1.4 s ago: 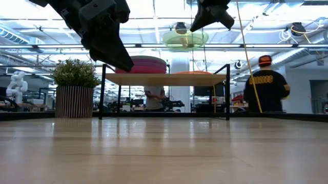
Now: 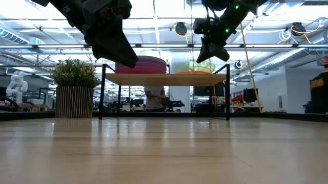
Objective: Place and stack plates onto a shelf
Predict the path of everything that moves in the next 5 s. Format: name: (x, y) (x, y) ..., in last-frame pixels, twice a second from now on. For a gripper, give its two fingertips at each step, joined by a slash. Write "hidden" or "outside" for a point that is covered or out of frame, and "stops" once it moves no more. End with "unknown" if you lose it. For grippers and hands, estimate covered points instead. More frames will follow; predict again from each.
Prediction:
robot's left gripper: (135, 66)/(138, 62) (137, 65)/(139, 60) (137, 65)/(139, 60) (137, 65)/(139, 60) (123, 28)/(123, 26) (92, 40)/(92, 39) (90, 60)/(90, 60) (81, 48)/(81, 48) (75, 53)/(75, 53) (77, 52)/(77, 52) (77, 49)/(77, 49)
robot's right gripper: (201, 60)/(201, 60) (202, 64)/(202, 64) (199, 65)/(199, 63) (206, 40)/(206, 38) (231, 29)/(230, 30) (245, 34)/(245, 34) (251, 52)/(251, 52) (257, 48)/(257, 48) (257, 51)/(257, 51) (255, 54)/(255, 54) (254, 55)/(254, 55)

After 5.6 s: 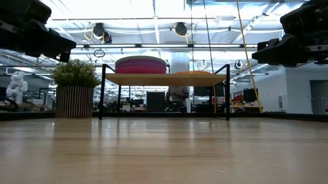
robot's left gripper: (74, 44)/(74, 44) (72, 38)/(72, 38) (66, 32)/(66, 32) (67, 32)/(67, 32) (71, 36)/(71, 36) (74, 40)/(74, 40) stops
robot's right gripper: (255, 55)/(255, 55) (254, 56)/(254, 56) (254, 57)/(254, 57) (254, 56)/(254, 56) (255, 55)/(255, 55) (255, 56)/(255, 56) (256, 57)/(256, 57) (256, 57)/(256, 57) (254, 48)/(254, 48) stops

